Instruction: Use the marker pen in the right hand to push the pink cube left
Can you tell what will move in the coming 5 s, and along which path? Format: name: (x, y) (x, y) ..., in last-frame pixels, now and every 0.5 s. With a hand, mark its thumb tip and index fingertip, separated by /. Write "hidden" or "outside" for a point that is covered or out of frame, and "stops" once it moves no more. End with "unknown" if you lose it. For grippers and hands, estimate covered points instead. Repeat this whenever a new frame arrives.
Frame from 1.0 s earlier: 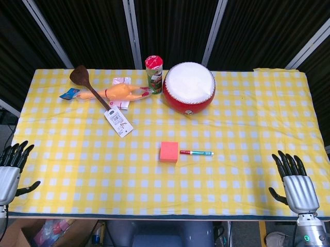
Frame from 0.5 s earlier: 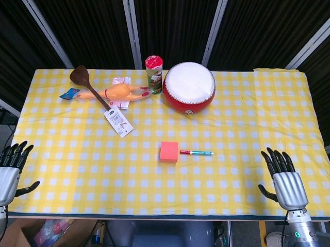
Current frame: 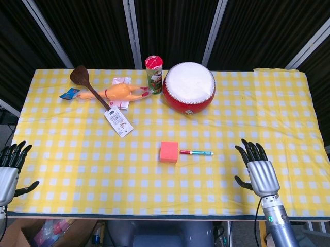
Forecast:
pink cube: (169, 152) (169, 152) (169, 152) (169, 152) (169, 152) (169, 152) (169, 152) (169, 152) (169, 152) (160, 153) (160, 153)
teal marker pen with red cap: (196, 153) (196, 153) (196, 153) (196, 153) (196, 156) (196, 156) (202, 152) (208, 150) (203, 150) (187, 154) (191, 154)
right robot hand: (235, 177)/(236, 146) (214, 168)/(211, 142) (204, 163)/(202, 142) (199, 162)/(197, 144) (196, 160)/(195, 152) (195, 159)/(195, 153) (201, 154)/(201, 149) (208, 152)/(207, 147) (202, 153)/(201, 148) (186, 156)/(186, 151) (191, 157)/(190, 151)

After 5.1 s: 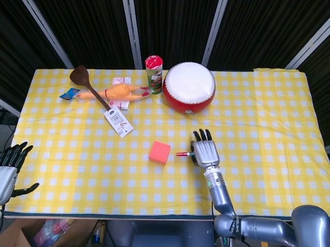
pink cube: (160, 153) (157, 153) (142, 157) (142, 157) (142, 157) (135, 157) (125, 157) stops
teal marker pen with red cap: (193, 154) (184, 151) (169, 153) (177, 154) (174, 157) (161, 158) (150, 159) (153, 157) (176, 151) (215, 146) (224, 151)
right robot hand: (193, 156)/(192, 151) (183, 154)/(183, 149) (168, 155)/(168, 150) (176, 156)/(176, 151) (173, 159)/(173, 154) (160, 160)/(159, 155) (149, 161)/(148, 156) (152, 160)/(151, 154) (175, 153)/(175, 148) (215, 148)/(215, 143) (223, 153)/(223, 148)

